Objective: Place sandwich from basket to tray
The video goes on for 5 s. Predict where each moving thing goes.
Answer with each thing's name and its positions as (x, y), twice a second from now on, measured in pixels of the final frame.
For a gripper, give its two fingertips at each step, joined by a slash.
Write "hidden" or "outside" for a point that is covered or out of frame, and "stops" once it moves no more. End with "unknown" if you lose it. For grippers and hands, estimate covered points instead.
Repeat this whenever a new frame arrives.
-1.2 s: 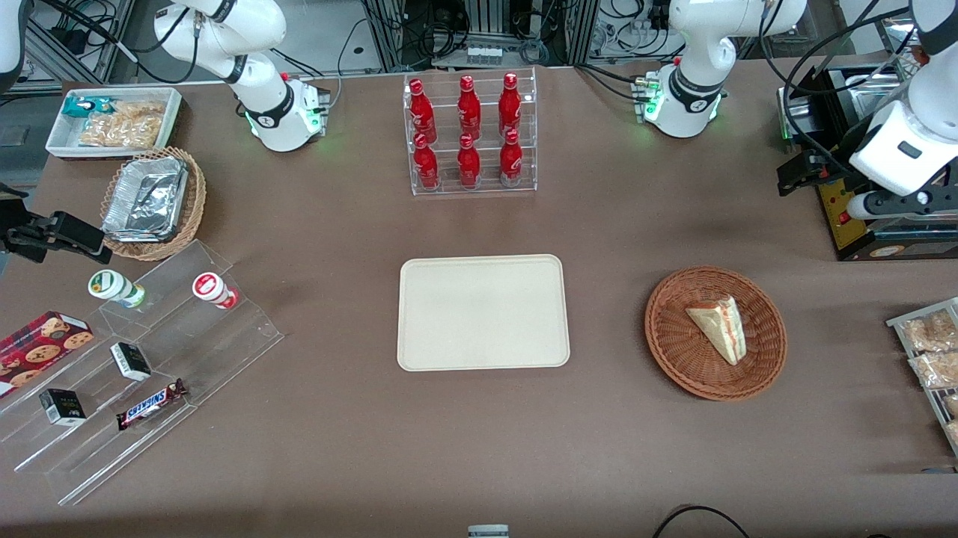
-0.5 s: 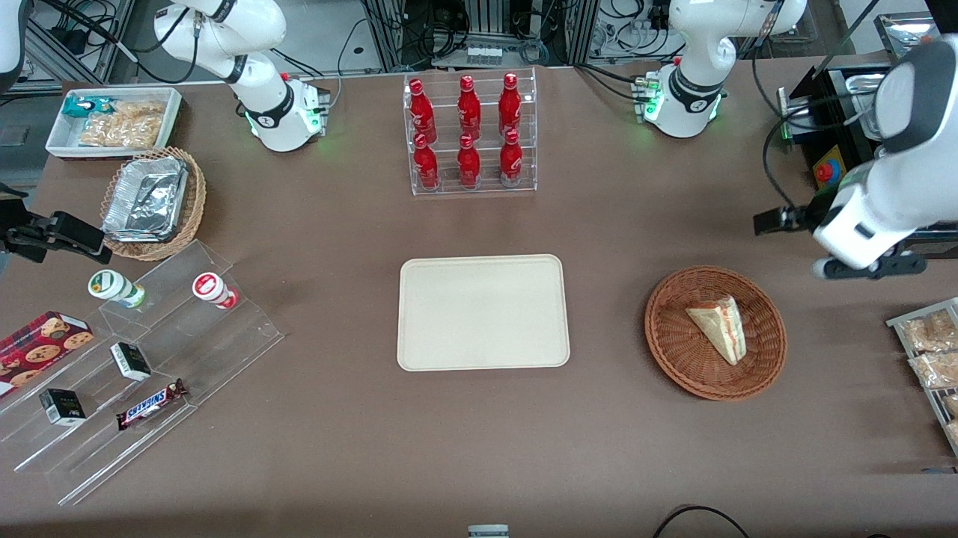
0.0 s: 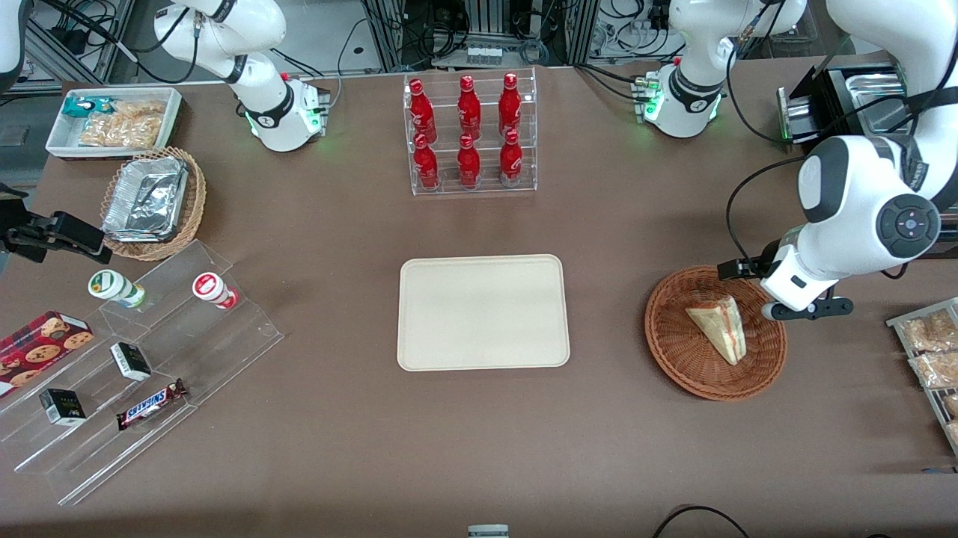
triangular wrapped sandwich: (720, 327) (720, 327) (719, 327) (699, 324) (680, 322) (645, 319) (565, 316) (503, 314) (482, 314) stops
gripper: (725, 276)/(770, 271) (723, 301)/(761, 283) (718, 325)/(744, 298) (714, 322)/(731, 304) (721, 305)/(728, 301) (653, 301)/(660, 300) (562, 294)/(569, 293) (501, 301)/(507, 299) (477, 297)/(489, 294) (467, 298)/(507, 287) (542, 294)/(585, 275)

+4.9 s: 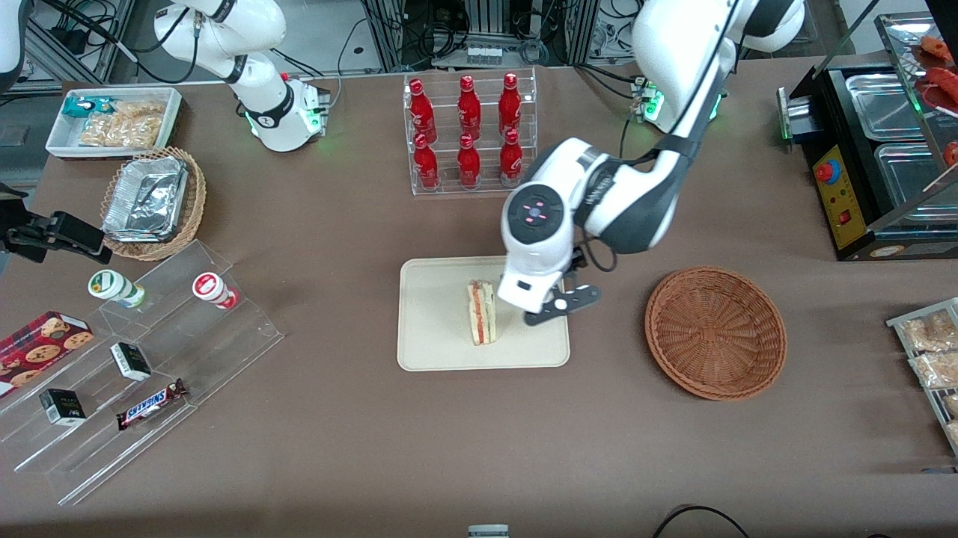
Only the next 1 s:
gripper: (523, 291)/(566, 274) (602, 291)/(646, 274) (677, 258)/(727, 247)

